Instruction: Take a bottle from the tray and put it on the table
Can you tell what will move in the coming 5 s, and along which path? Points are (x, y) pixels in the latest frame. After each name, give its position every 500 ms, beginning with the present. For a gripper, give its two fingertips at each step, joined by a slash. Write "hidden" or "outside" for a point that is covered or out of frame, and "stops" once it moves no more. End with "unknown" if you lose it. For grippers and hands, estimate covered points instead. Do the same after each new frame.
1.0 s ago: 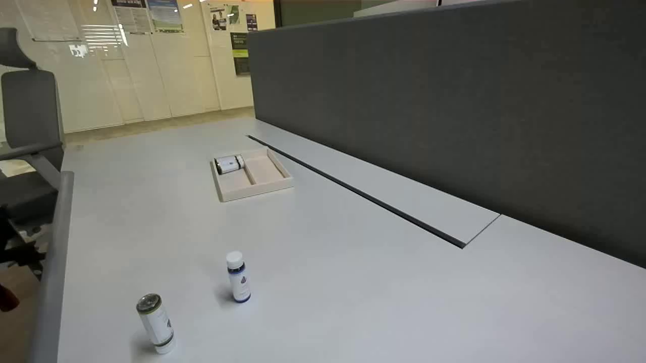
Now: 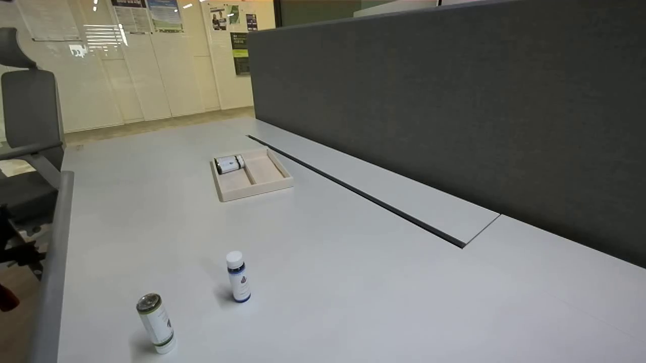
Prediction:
black robot gripper: outside (135, 66)/(168, 61) (141, 66)/(173, 64) (155, 75)/(185, 75) (181, 101)/(208, 104) (208, 126)/(232, 132) (219, 140)/(241, 148) (219, 147)/(242, 156) (223, 158)/(244, 168) (226, 164)/(243, 173) (228, 166)/(241, 175)

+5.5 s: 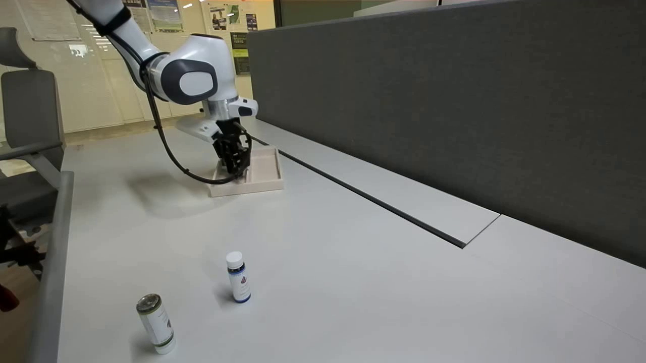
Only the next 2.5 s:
small white bottle with dark blue neck: (234, 166) (236, 166) (241, 156) (260, 132) (293, 173) (306, 216)
black robot gripper: (231, 168)/(239, 176) (233, 169)/(238, 175) (234, 156)/(238, 161) (251, 137)/(255, 142) (280, 180)/(286, 187) (288, 222)/(294, 230)

